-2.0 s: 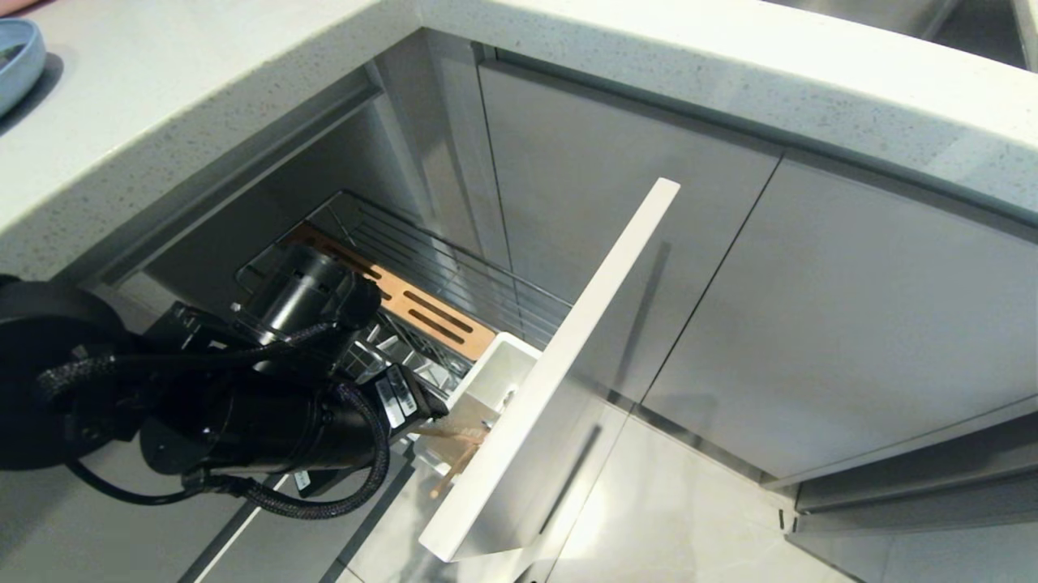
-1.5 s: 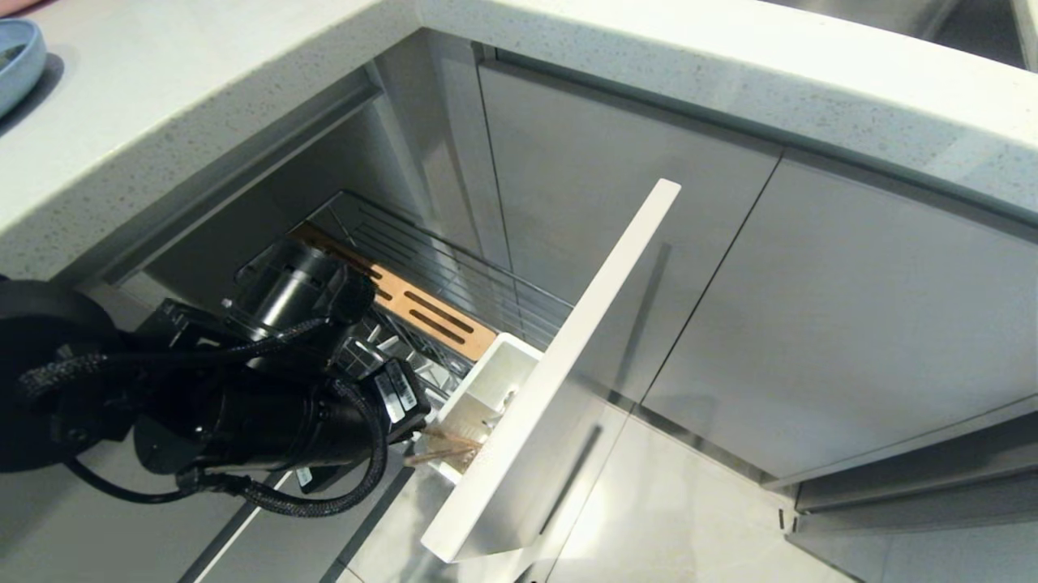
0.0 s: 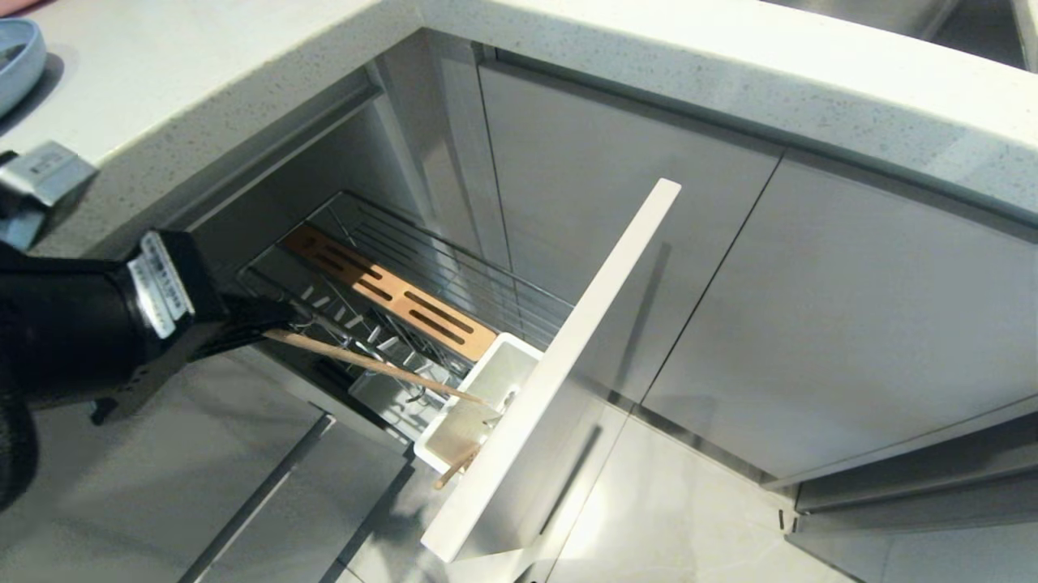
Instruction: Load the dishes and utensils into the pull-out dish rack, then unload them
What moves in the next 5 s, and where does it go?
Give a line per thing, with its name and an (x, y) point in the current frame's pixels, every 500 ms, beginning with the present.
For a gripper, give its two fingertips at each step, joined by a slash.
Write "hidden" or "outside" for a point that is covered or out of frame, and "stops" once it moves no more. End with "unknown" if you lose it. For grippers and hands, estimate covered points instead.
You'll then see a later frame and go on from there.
robot's left gripper: (285, 325)/(292, 320) (78, 115)/(82, 107) outside outside outside outside outside outside outside outside outside

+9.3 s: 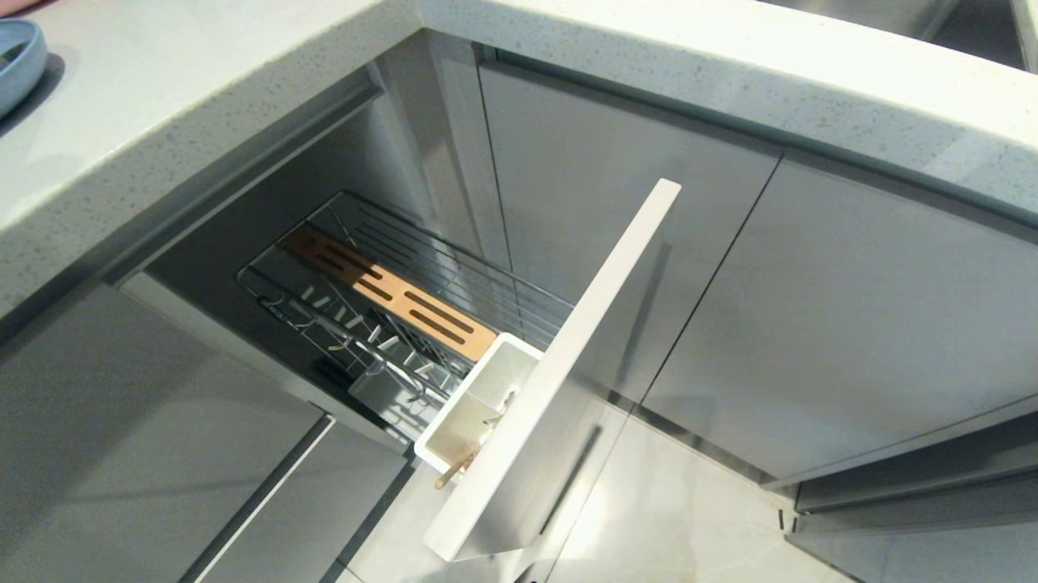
robot's left gripper: outside outside (228, 128)/(229, 127) (383, 328)/(385, 328) (373, 437)/(441, 446) (367, 465)/(465, 482) (354, 474)/(463, 495) (334, 482)/(449, 507) (330, 476)/(451, 493) (328, 475)/(449, 491) (320, 486)/(441, 502)

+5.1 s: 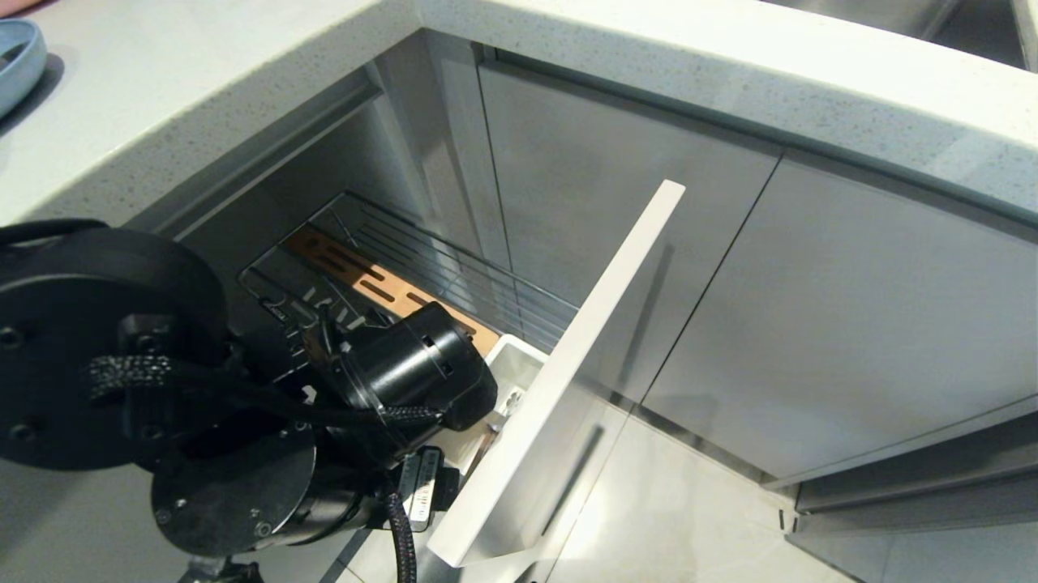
robot's left gripper: (323, 484)/(443, 499) (331, 468)/(452, 475) (335, 470)/(456, 476) (340, 479)/(459, 486) (325, 487)/(447, 499) (310, 470)/(432, 479) (332, 453)/(453, 451) (346, 476)/(469, 479) (330, 497)/(455, 507) (319, 498)/(444, 511) (291, 495)/(419, 511)

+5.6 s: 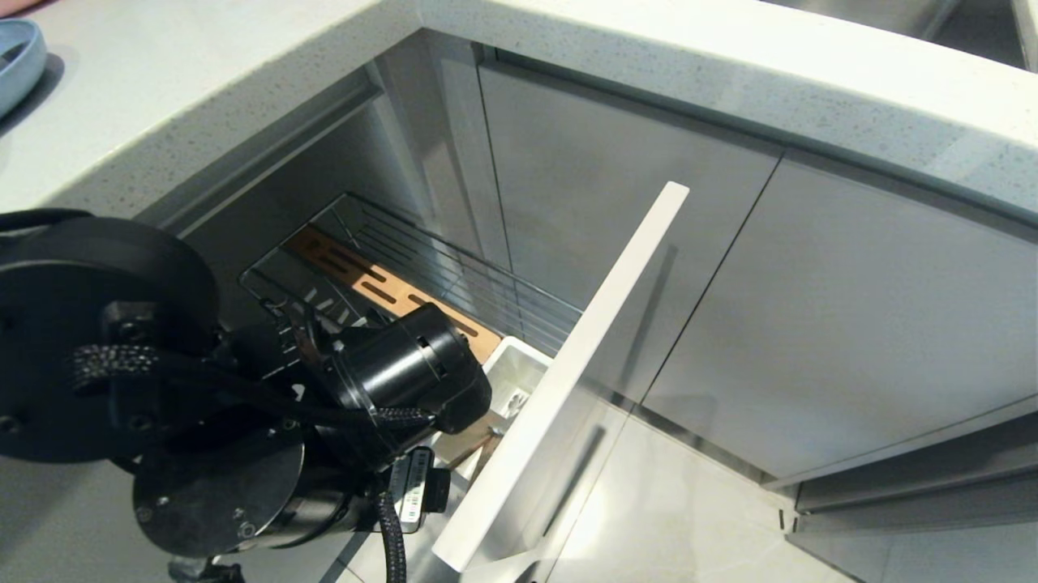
wooden chopstick: (475, 466) (475, 466) (475, 466) (475, 466) (475, 466) (475, 466) (464, 463) (444, 456) (426, 442) (401, 423) (373, 406)
pull-out dish rack with grey front panel: (480, 371) (480, 371) (480, 371) (480, 371) (480, 371) (480, 371) (471, 365) (459, 358) stops
robot's left gripper: (309, 490)/(434, 501) (326, 492)/(448, 503) (335, 489)/(454, 499) (344, 484)/(460, 492) (350, 479)/(464, 487) (373, 477)/(447, 482) (405, 478)/(413, 479) (405, 477)/(413, 477) (372, 460)/(381, 460) (338, 452)/(348, 452) (294, 431)/(305, 430)

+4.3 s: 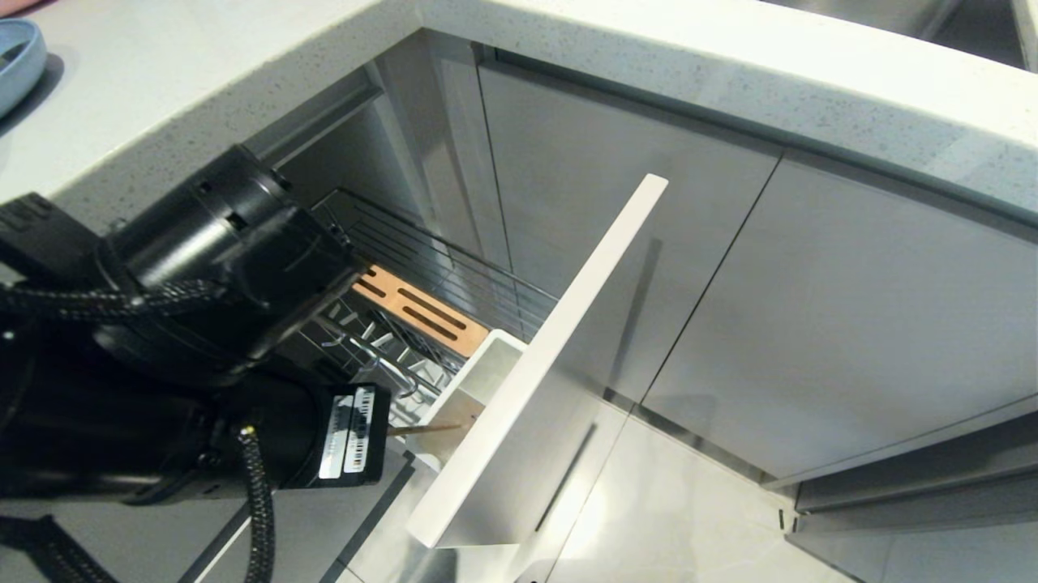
wooden chopstick: (414, 431) (386, 414) (352, 369) (306, 284) (272, 222) hidden hidden hidden hidden hidden hidden
robot's left gripper: (359, 455)/(369, 455) (310, 442)/(321, 442) (264, 418)/(275, 417) (193, 367)/(203, 364) (66, 209)/(68, 201) outside outside outside outside outside outside

